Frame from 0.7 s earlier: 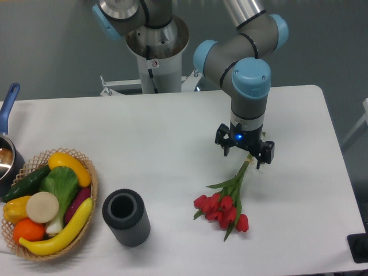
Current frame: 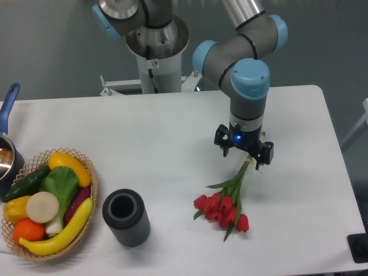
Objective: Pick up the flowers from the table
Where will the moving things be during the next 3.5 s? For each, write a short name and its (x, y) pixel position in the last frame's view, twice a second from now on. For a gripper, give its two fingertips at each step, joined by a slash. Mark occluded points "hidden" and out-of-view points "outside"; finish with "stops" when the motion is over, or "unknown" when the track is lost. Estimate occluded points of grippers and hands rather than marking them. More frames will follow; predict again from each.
bunch of red tulips: (229, 195) (229, 195) (229, 195) (229, 195) (226, 194) (221, 189) (227, 190) (232, 192)
gripper: (257, 166)/(228, 154) (254, 168)/(225, 156) (253, 173)/(224, 161) (246, 178)/(220, 166) (241, 179)/(224, 170) (235, 175)/(232, 173) (239, 175)/(236, 173) (247, 176)/(244, 174)

